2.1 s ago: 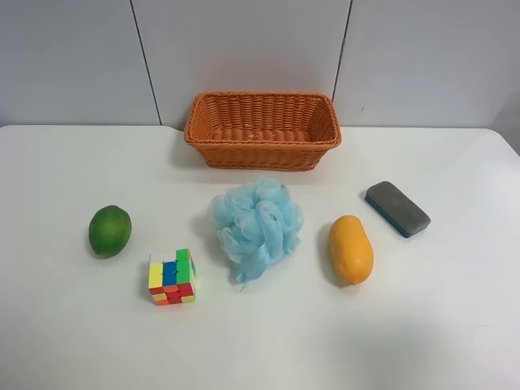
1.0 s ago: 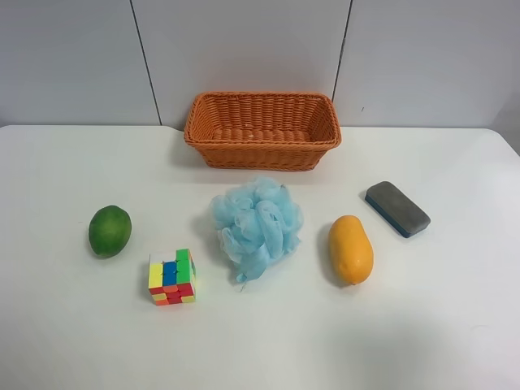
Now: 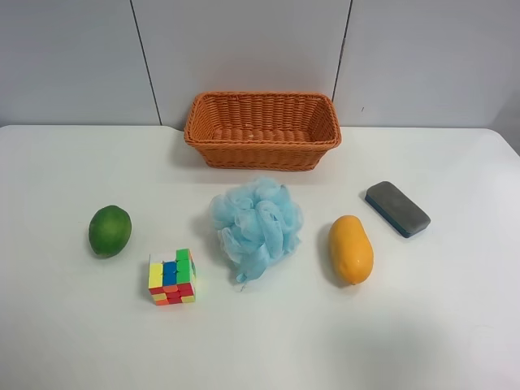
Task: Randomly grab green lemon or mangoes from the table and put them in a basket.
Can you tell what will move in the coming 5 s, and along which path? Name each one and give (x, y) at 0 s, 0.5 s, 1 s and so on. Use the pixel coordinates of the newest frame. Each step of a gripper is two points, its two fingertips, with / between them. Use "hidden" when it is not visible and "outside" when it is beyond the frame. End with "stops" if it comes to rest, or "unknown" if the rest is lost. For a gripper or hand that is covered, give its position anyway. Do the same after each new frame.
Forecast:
yellow mango: (351, 249) (351, 249) (351, 249) (351, 249) (351, 249) (351, 249) (351, 249) (351, 249) (355, 260) (356, 262) (362, 158)
light blue bath pouf: (257, 227) (257, 227) (257, 227) (257, 227) (257, 227) (255, 227) (251, 230) (250, 231) stops
black robot gripper: outside (73, 104)/(74, 100) (217, 158)/(220, 153) (354, 219)/(360, 212) (387, 236)/(414, 233) (325, 226)/(395, 230) (316, 239)/(383, 243) (323, 252)/(389, 254) (333, 262)/(380, 261) (334, 263)/(380, 262) (337, 157)/(385, 155)

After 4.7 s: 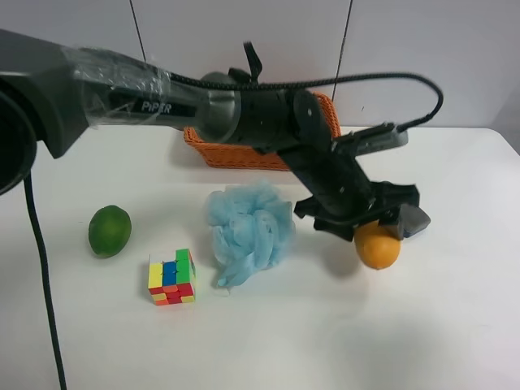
yellow mango: (375, 239) (352, 94) (245, 85) (249, 113) (250, 131) (245, 132) stops
black robot gripper: (350, 241)/(399, 238) (328, 92)/(374, 90) (227, 79)/(262, 80) (231, 109)/(266, 110) (227, 117)/(267, 118) (211, 94)/(265, 97) outside outside outside outside outside

